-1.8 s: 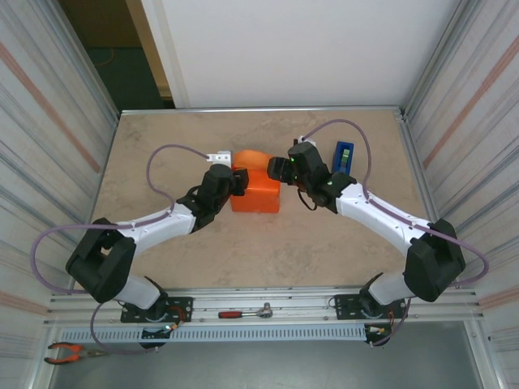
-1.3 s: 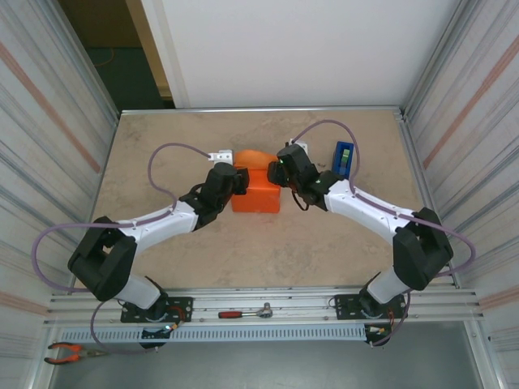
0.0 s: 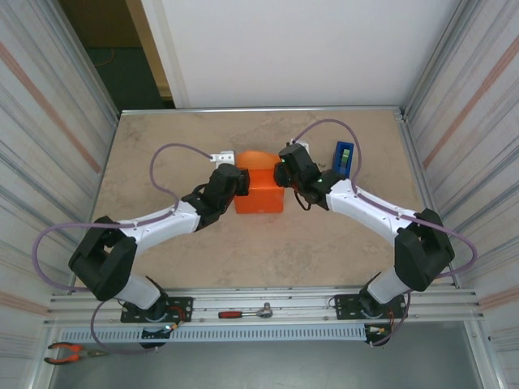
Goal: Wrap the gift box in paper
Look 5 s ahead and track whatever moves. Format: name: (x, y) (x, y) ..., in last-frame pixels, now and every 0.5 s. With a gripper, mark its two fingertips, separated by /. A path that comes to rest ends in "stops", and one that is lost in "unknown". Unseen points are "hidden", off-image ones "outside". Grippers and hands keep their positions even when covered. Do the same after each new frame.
robot's right gripper: (280, 169)/(288, 169) (275, 160)/(294, 162) (303, 164)/(316, 170) (300, 173)/(300, 173) (290, 170)/(290, 170) (281, 167)/(281, 167) (275, 170)/(275, 170) (264, 174)/(264, 174) (263, 176)/(263, 176) (292, 161)/(292, 161) (279, 169)/(279, 169)

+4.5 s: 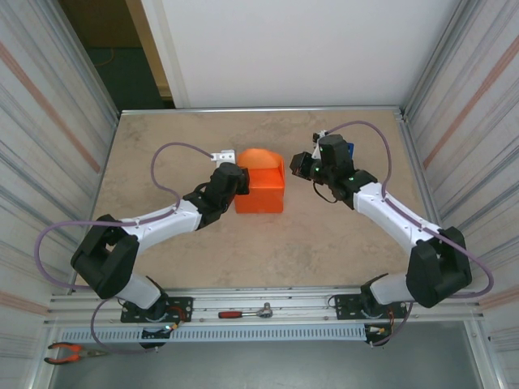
robot's left gripper: (235, 171)/(243, 171) (235, 171)/(243, 171) (235, 171)/(243, 171) (235, 172)/(243, 171) (216, 154)/(226, 153) (218, 160)/(221, 159) (232, 166)/(234, 166) (243, 168)/(246, 168) (249, 174)/(252, 174) stops
robot's right gripper: (292, 161)/(292, 161) (278, 169)/(278, 169) (269, 170)/(269, 170) (266, 174)/(266, 174) (265, 174)/(265, 174) (265, 173)/(265, 173) (265, 173)/(265, 173) (265, 173)/(265, 173) (265, 173)/(265, 173) (276, 169)/(276, 169) (267, 177)/(267, 177)

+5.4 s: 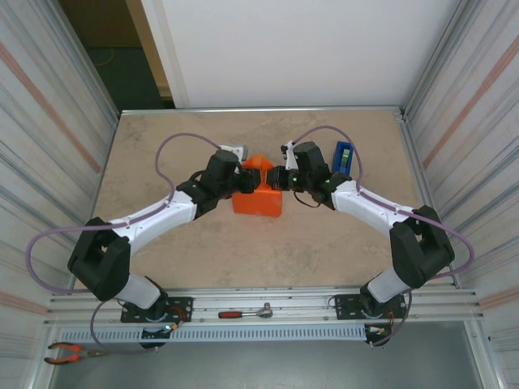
robot's left gripper: (251, 175)/(259, 175) (252, 177)/(261, 179) (251, 175)/(260, 178) (251, 175)/(260, 177) (251, 176)/(260, 178) (254, 178)/(260, 180) (254, 178)/(261, 179) (254, 177)/(260, 179) (235, 148)/(240, 148) (253, 151)/(257, 151) (254, 167)/(255, 167)
robot's right gripper: (266, 177)/(266, 177) (268, 176)/(268, 176) (285, 153)/(285, 153) (259, 159)/(259, 159) (260, 166)/(260, 166) (265, 173)/(265, 173) (268, 175)/(268, 175) (268, 181)/(268, 181) stops

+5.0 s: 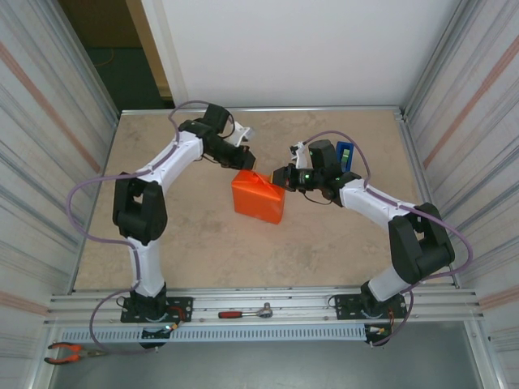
robot's left gripper: (254, 167)/(255, 167) (252, 176)/(252, 176) (250, 182)/(250, 182) (251, 189)/(251, 189) (252, 189)/(252, 189) (245, 177)/(249, 177) (253, 193)/(253, 193) (253, 193)/(253, 193) (253, 193)/(253, 193) (232, 183)/(232, 183) (237, 196)/(237, 196)
robot's right gripper: (270, 180)/(270, 180) (270, 180)/(270, 180) (268, 179)/(268, 179) (268, 176)/(268, 176) (258, 187)/(258, 187) (257, 187)/(257, 187) (257, 187)/(257, 187) (259, 184)/(259, 184) (257, 192)/(257, 192) stops

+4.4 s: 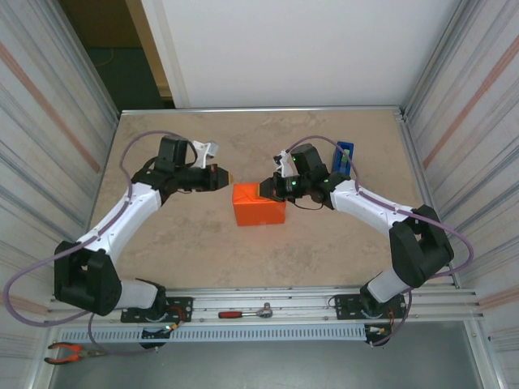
robot's left gripper: (232, 180)/(232, 180) (236, 194)/(236, 194) (240, 198)/(240, 198) (240, 186)/(240, 186) (248, 184)/(253, 184) (232, 166)/(253, 172) (226, 155)/(248, 162) (247, 172)/(247, 172) (256, 188)/(256, 188) (250, 190)/(255, 193) (246, 188)/(252, 192)

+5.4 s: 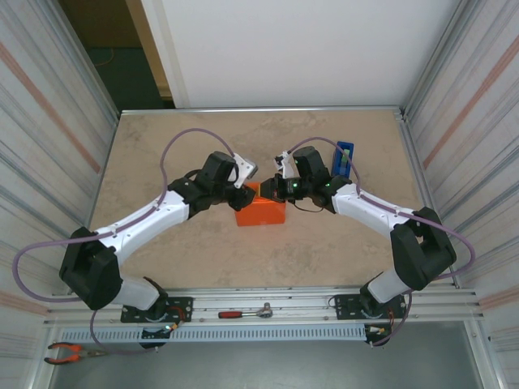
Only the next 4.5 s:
robot's right gripper: (258, 192)/(258, 192) (284, 165)/(284, 165) (356, 154)/(362, 168) (355, 166)/(359, 177) (346, 163)/(349, 170) (345, 164)/(346, 168) (344, 164)/(346, 167) (345, 166)/(345, 166) (342, 168)/(342, 168) (343, 181)/(343, 181)

